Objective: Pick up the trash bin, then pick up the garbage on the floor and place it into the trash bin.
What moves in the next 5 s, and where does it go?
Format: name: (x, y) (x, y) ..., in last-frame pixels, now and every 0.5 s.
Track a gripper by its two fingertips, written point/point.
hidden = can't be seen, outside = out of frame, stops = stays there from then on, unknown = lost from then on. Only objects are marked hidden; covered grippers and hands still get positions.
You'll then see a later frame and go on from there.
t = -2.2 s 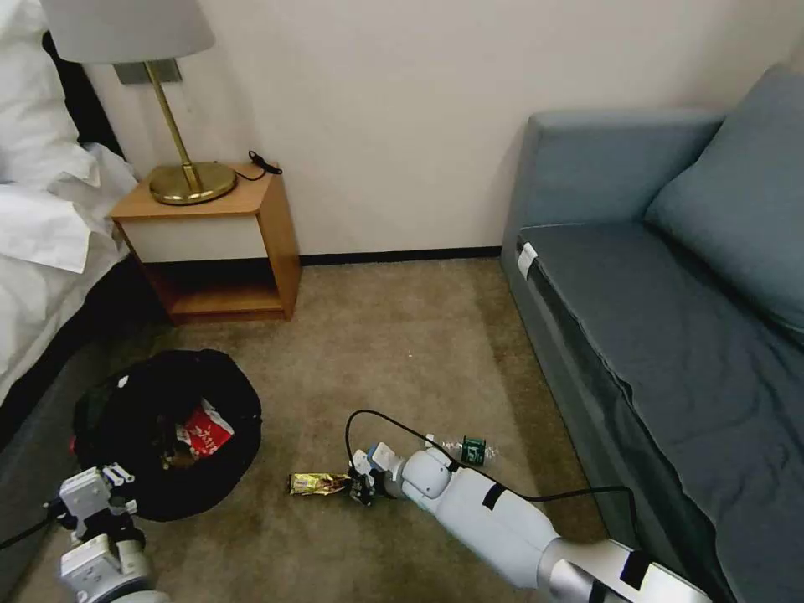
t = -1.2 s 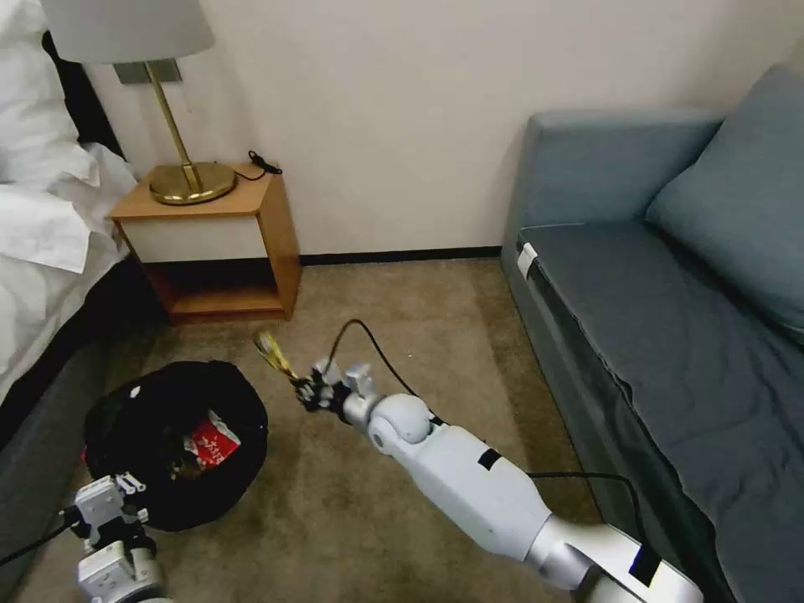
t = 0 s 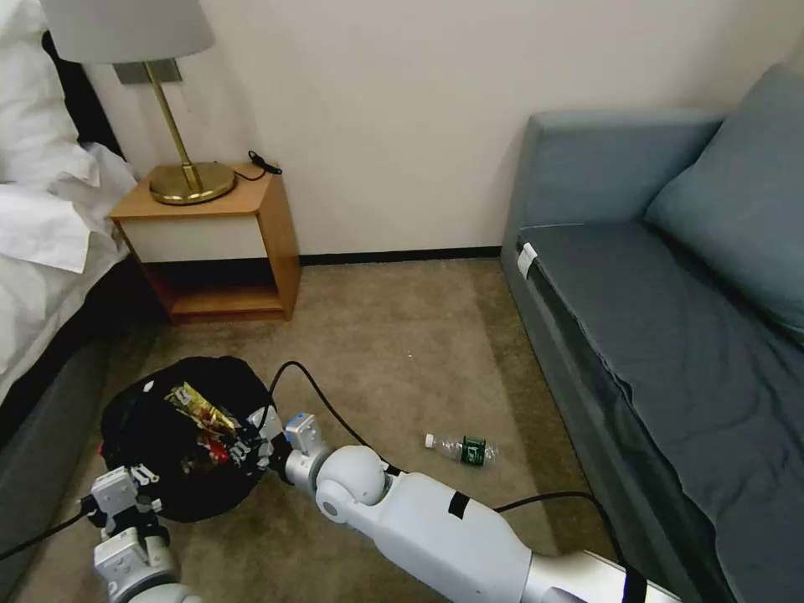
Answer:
gold snack wrapper: (205, 412) (201, 436) (197, 460) (199, 469) (203, 469) stops
plastic bottle with green label: (462, 450) (462, 450) (462, 450) hidden hidden (462, 450) (462, 450) (461, 450) (459, 447) (439, 425) (387, 393)
robot's right gripper: (232, 432)/(222, 439) (255, 416)/(222, 442) (259, 419)/(213, 457) (295, 377)/(251, 406) (396, 399)/(367, 432) (462, 431)/(438, 466) (477, 428)/(454, 462) (483, 434)/(462, 467) (473, 439)/(458, 462) (461, 436)/(455, 444) (391, 393)/(384, 401)

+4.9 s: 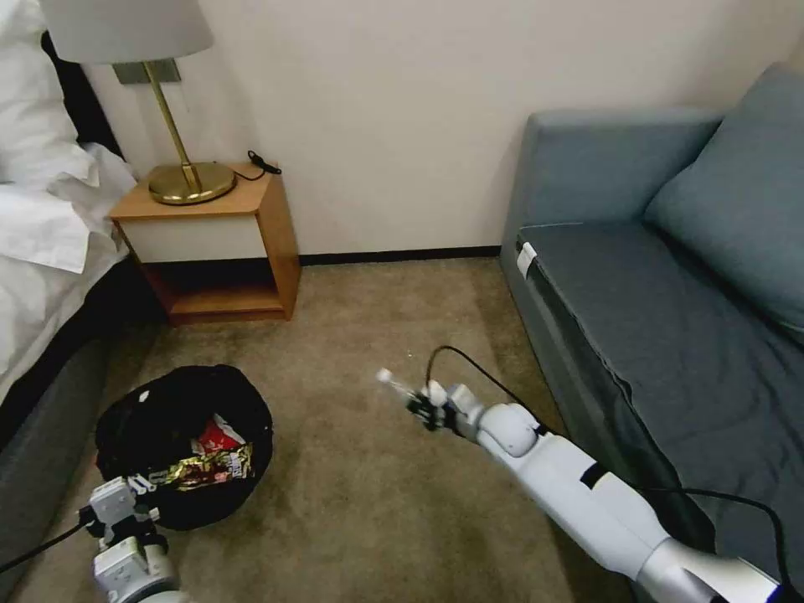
trash bin with black liner: (183, 447) (195, 442) (197, 440) (196, 439) (199, 438) (198, 441) (201, 428) (213, 414) (227, 406) (241, 399) (245, 396)
gold snack wrapper: (203, 469) (214, 465) (210, 464) (210, 464) (216, 467) (216, 466) (213, 447) hidden hidden hidden hidden
plastic bottle with green label: (412, 397) (276, 392) (192, 423) (212, 425) (229, 421) (224, 433) (224, 425) hidden hidden hidden hidden
red snack wrapper: (219, 437) (228, 433) (230, 431) hidden hidden (230, 441) (236, 430) hidden hidden hidden hidden
robot's left gripper: (117, 459)/(119, 458) (128, 454)/(130, 453) (132, 453)/(134, 452) (130, 453)/(132, 451) (130, 454)/(132, 453) (128, 456)/(130, 455) (129, 447)/(131, 446) (156, 452)/(157, 451) (187, 444)/(188, 443) (145, 448)/(165, 422) (78, 398)/(147, 365)
robot's right gripper: (416, 399)/(409, 407) (274, 397)/(264, 406) (200, 434)/(188, 445) (220, 438)/(209, 448) (251, 400)/(218, 424) (269, 394)/(226, 427) (339, 333)/(298, 352) (404, 325)/(365, 338) (412, 324)/(373, 335) (418, 327)/(379, 337) (449, 331)/(408, 338)

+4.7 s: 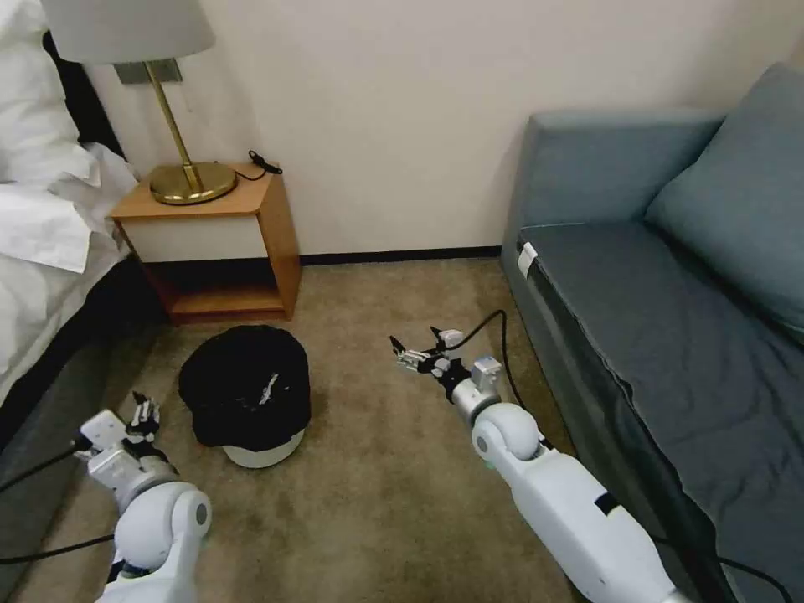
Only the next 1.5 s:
robot's left gripper: (92, 430)/(137, 396) (113, 378)/(183, 354) (185, 376)/(248, 361) (189, 379)/(252, 365)
robot's right gripper: (432, 329)/(392, 338) (463, 333)/(422, 337) (477, 356)/(437, 354) (478, 358)/(438, 355)

